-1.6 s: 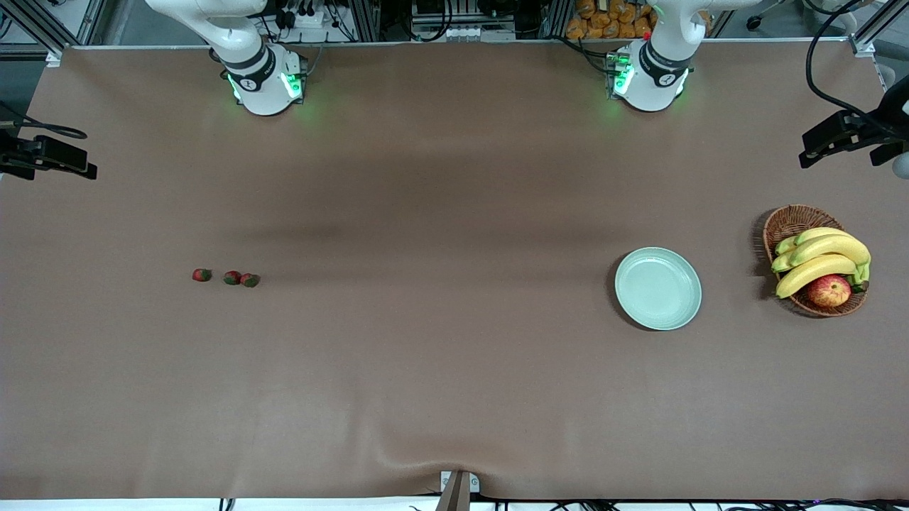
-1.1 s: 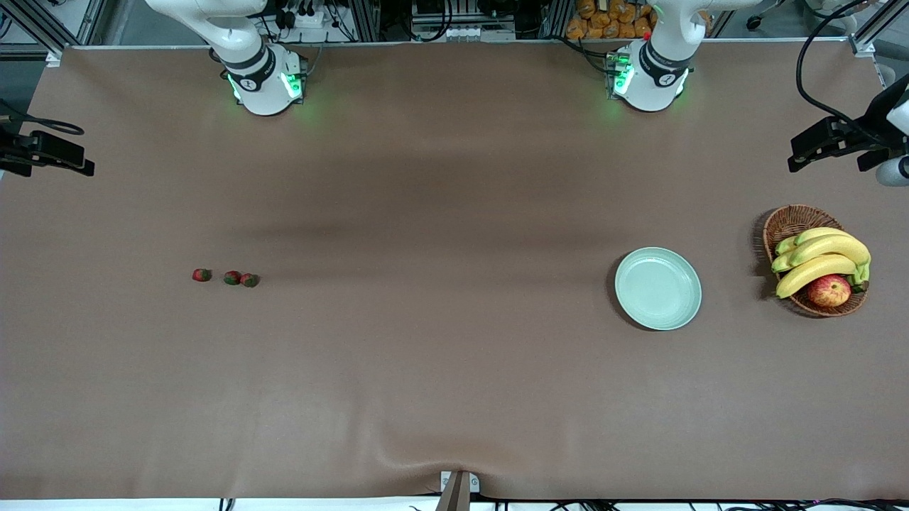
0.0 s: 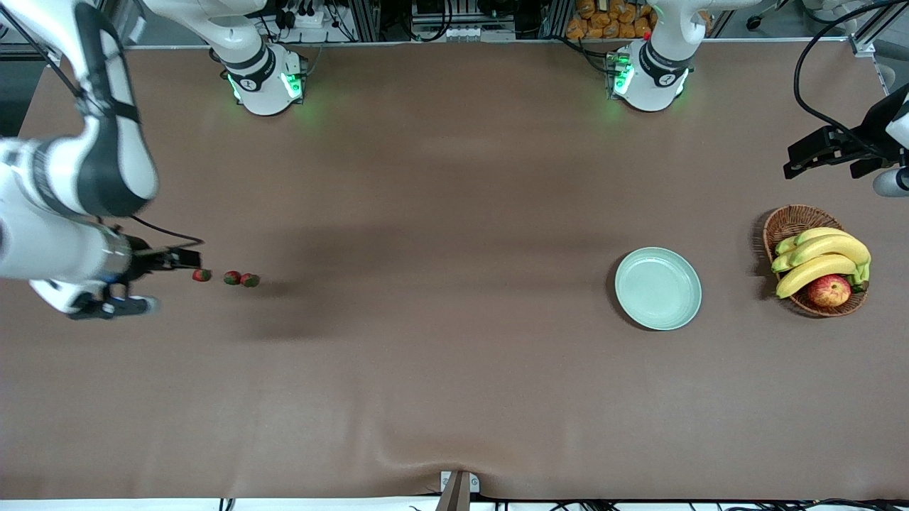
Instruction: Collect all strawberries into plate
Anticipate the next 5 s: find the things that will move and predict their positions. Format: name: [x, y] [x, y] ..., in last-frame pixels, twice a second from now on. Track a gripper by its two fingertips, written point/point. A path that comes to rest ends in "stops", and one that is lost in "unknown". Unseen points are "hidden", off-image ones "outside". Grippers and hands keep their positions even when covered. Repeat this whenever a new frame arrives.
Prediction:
robot's left gripper: [788, 174]/[849, 173] [789, 180]/[850, 179] [787, 188]/[849, 187] [785, 195]/[845, 193] [786, 195]/[846, 194] [787, 197]/[847, 195] [783, 205]/[843, 204] [778, 205]/[837, 204] [753, 222]/[810, 224] [680, 260]/[729, 258] [587, 285]/[630, 278]
robot's right gripper: [152, 268]/[197, 264] [206, 296]/[244, 280] [223, 291]/[255, 271] [231, 293]/[259, 271] [234, 290]/[261, 268] [243, 284]/[256, 274] [262, 294]/[272, 287] [363, 287]/[373, 281] [445, 266]/[456, 264] [470, 271]/[481, 272] [473, 265]/[495, 272]

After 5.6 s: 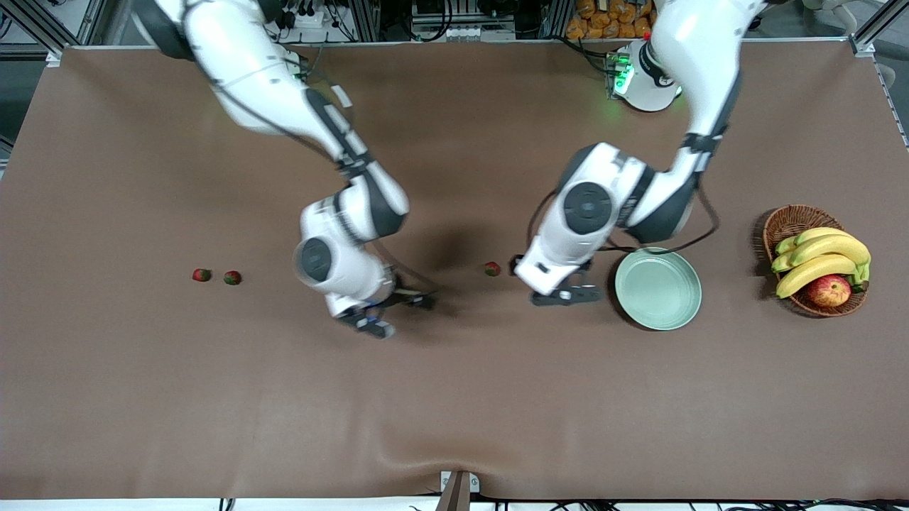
strawberry: [491, 268] hidden hidden hidden hidden hidden hidden [628, 286] stops
robot's left gripper: [522, 275]/[564, 271] [490, 272]/[528, 273] [476, 271]/[503, 273] [481, 271]/[496, 272] [504, 279]/[517, 280] [624, 294]/[637, 291] [638, 293]/[659, 288] [634, 302]/[676, 291] [660, 278]/[710, 270] [688, 245]/[743, 240] [620, 257]/[669, 256]
robot's right gripper: [395, 294]/[427, 305] [269, 299]/[305, 303] [219, 293]/[256, 291] [200, 288]/[238, 286] [206, 283]/[241, 281] [217, 279]/[240, 277] [225, 279]/[236, 278] [286, 305]/[297, 305] [422, 287]/[433, 290] [471, 295]/[480, 299] [483, 295]/[492, 299]

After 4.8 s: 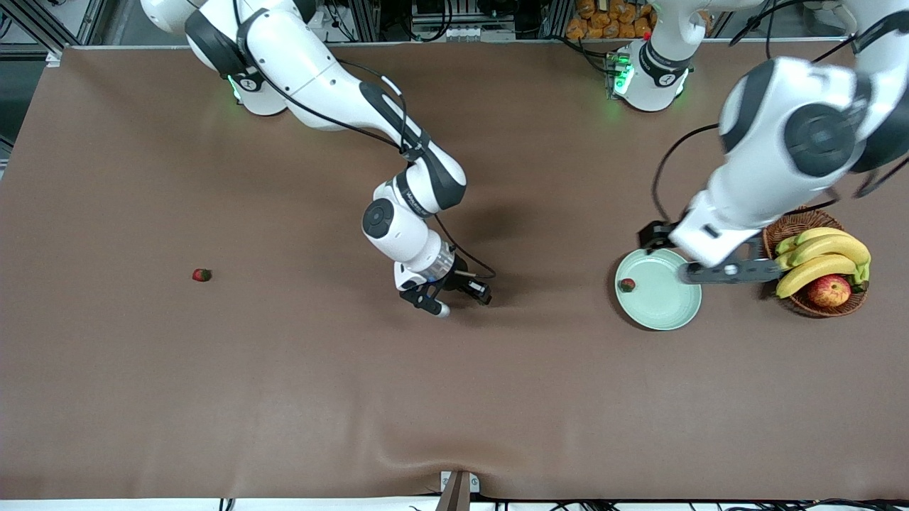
robot's left gripper: [649, 251]/[700, 248] [582, 267]/[626, 265] [515, 288]/[552, 277] [492, 309]/[518, 285] [488, 317]/[505, 289] [484, 318]/[496, 295] [481, 315]/[492, 295] [492, 317]/[500, 307] [587, 316]/[599, 307] [645, 296]/[659, 292] [650, 293]/[677, 288]
robot's right gripper: [480, 297]/[489, 300] [474, 297]/[495, 306] [385, 319]/[412, 336] [241, 309]/[275, 319] [192, 297]/[228, 300] [169, 283]/[206, 286] [175, 273]/[207, 275] [184, 272]/[207, 274] [192, 273]/[205, 274] [205, 290]/[219, 290] [355, 291]/[367, 296]

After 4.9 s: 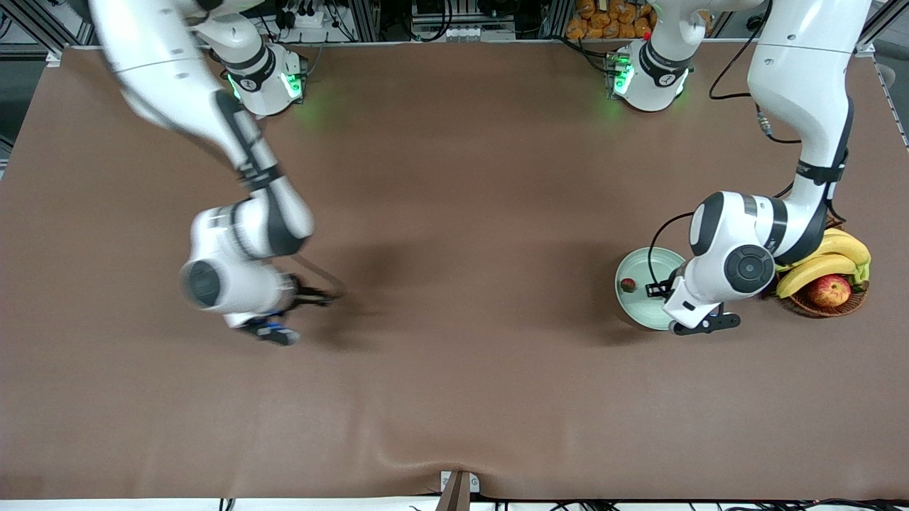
strawberry: hidden hidden hidden hidden [490, 302] [490, 302] hidden hidden hidden hidden [639, 294]
robot's left gripper: [655, 292]/[677, 288] [635, 305]/[673, 297] [585, 297]/[622, 285] [546, 293]/[581, 278] [515, 300]/[546, 284] [475, 305]/[501, 290] [480, 306]/[500, 295] [486, 306]/[497, 300] [506, 315]/[517, 309] [602, 308]/[615, 303] [641, 304]/[661, 298]
robot's right gripper: [316, 293]/[329, 297] [442, 289]/[453, 295] [482, 296]/[491, 303] [482, 296]/[500, 309] [407, 298]/[438, 318] [294, 260]/[335, 277] [137, 216]/[183, 229] [48, 208]/[105, 211] [41, 225]/[99, 228] [53, 224]/[110, 227] [62, 218]/[119, 220]

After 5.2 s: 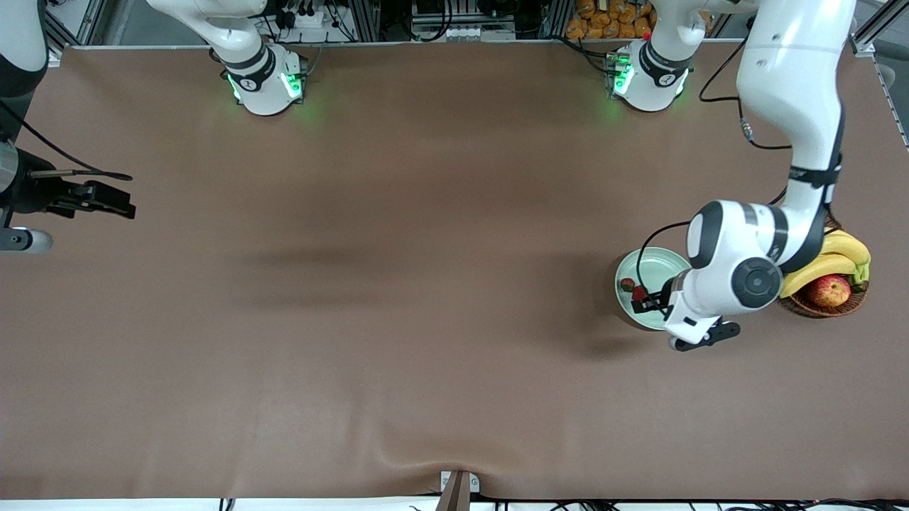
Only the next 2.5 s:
robot's left gripper: [640, 305]/[670, 296] [678, 277]/[723, 264] [729, 236]/[782, 229] [747, 201]/[805, 197] [756, 200]/[814, 198] [756, 192]/[814, 189]
robot's right gripper: [77, 213]/[132, 213] [78, 197]/[131, 198] [76, 197]/[130, 198] [75, 197]/[129, 198] [69, 197]/[123, 197] [66, 194]/[121, 195]

